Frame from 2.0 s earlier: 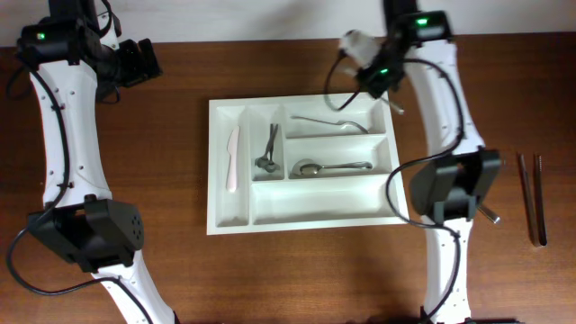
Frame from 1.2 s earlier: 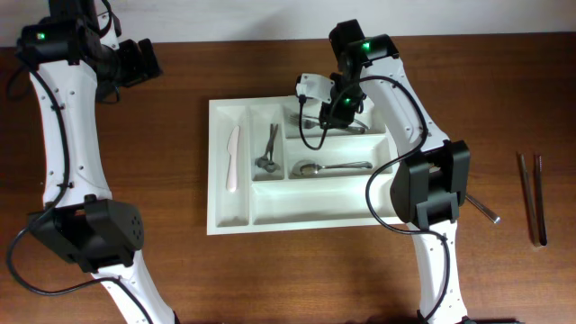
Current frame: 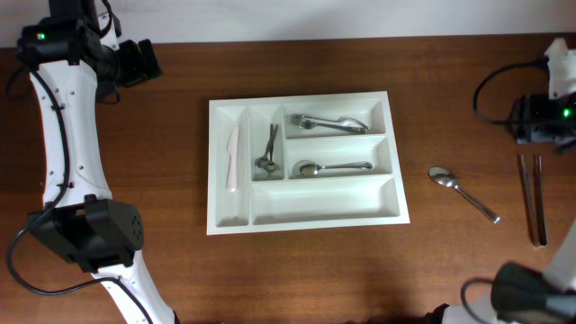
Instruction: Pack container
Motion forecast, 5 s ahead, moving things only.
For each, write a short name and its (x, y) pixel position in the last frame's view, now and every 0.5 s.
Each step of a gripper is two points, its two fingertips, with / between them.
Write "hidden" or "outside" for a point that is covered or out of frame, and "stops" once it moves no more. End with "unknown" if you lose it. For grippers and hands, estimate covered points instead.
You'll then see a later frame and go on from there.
large metal spoon: (463, 193) (461, 190) (459, 185) (458, 183) (459, 172) (449, 168) (430, 174) stops
robot's right gripper: (505, 128)/(540, 128) (468, 180)/(504, 178) (455, 185)/(482, 176) (457, 183)/(462, 181) (457, 176)/(457, 176) (440, 124)/(440, 124) (435, 136)/(462, 126) (412, 142)/(441, 129) (406, 146)/(435, 133) (424, 140)/(454, 133) (422, 141)/(452, 133)

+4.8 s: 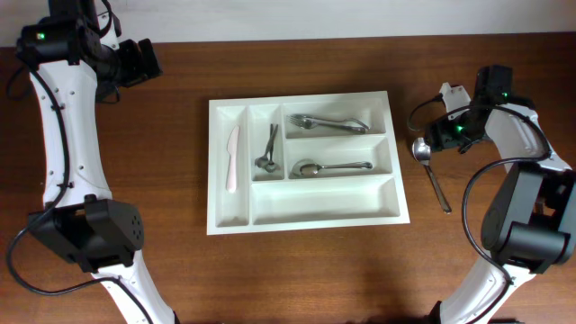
large metal spoon: (430, 174) (430, 174) (428, 172) (423, 169) (421, 167) (420, 167) (419, 167) (420, 168) (415, 167) (386, 154) (364, 146)
robot's right gripper: (425, 141)/(456, 133) (418, 151)/(447, 143) (416, 153)/(440, 147) (401, 151)/(428, 142) (403, 144)/(431, 135) (395, 149)/(422, 140) (392, 149)/(419, 139) (399, 147)/(411, 142) (405, 127)/(415, 123) (383, 115)/(393, 110) (325, 138)/(331, 129)

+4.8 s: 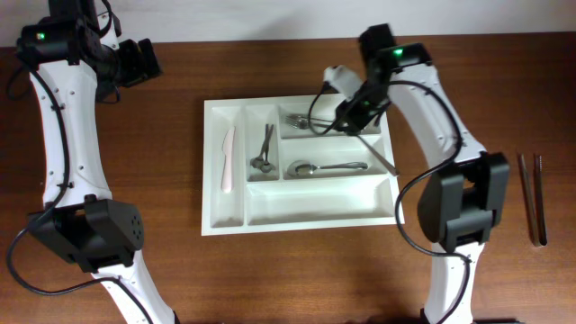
large metal spoon: (367, 146) (358, 148) (346, 151) (330, 156) stops
metal tongs: (534, 200) (534, 200) (534, 200) (534, 200) (534, 200) (534, 200) (534, 200) (534, 200) (532, 199) (527, 198) (509, 166)
robot's right gripper: (337, 128)/(345, 120) (325, 151)/(327, 140) (310, 152)/(310, 141) (309, 152)/(315, 126) (433, 121)/(461, 112) (484, 157)/(510, 155) (498, 177)/(521, 177) (511, 177)/(533, 177) (508, 181)/(526, 182) (515, 178)/(518, 178) (509, 155)/(509, 155)

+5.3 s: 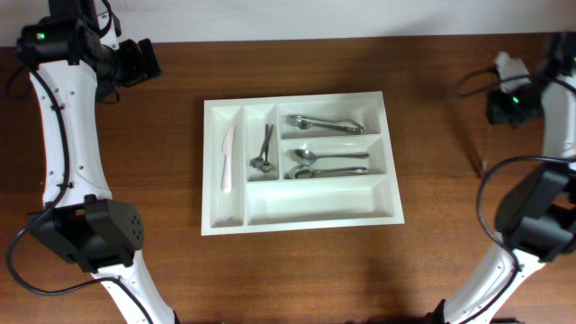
metal tongs: (493, 131) (481, 124) (469, 117) (473, 132) (482, 152) (474, 164) (473, 167) (473, 167) (473, 167) (466, 121) (358, 148)
robot's right gripper: (486, 113)/(486, 113) (452, 96)/(452, 96) (460, 96)/(460, 96) (460, 113)/(460, 113) (467, 130)/(467, 130) (461, 141)/(461, 141) (454, 143)/(467, 140) (453, 144)/(466, 140) (454, 148)/(454, 148) (439, 100)/(439, 100) (332, 145)/(332, 145)

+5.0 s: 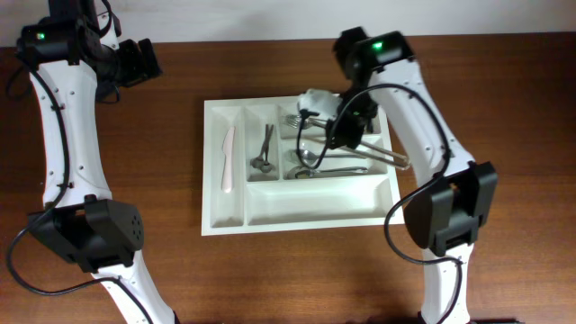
metal tongs: (358, 148) (344, 178) (332, 199) (329, 200) (328, 210) stops
robot's right gripper: (332, 145)/(332, 145) (314, 186)/(314, 186) (310, 200)/(310, 200) (308, 202)/(308, 201) (304, 210)/(306, 195) (327, 107)/(354, 83) (346, 100)/(376, 79) (360, 87)/(402, 41) (482, 264)/outside (446, 234)/(531, 205) (415, 188)/(469, 183)

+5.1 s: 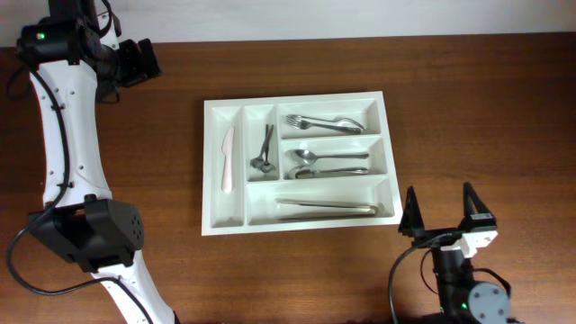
robot's left gripper: (117, 87)/(159, 68) (117, 87)/(159, 68) (117, 87)/(159, 68) (117, 87)/(159, 68) (102, 58)/(164, 47) outside/(78, 286) (60, 254)/(129, 240) (122, 226)/(172, 214) (136, 224)/(183, 214) (134, 217)/(184, 214) (134, 217)/(184, 214)
robot's right gripper: (412, 188)/(464, 184) (416, 188)/(465, 190) (410, 195)/(457, 197) stops

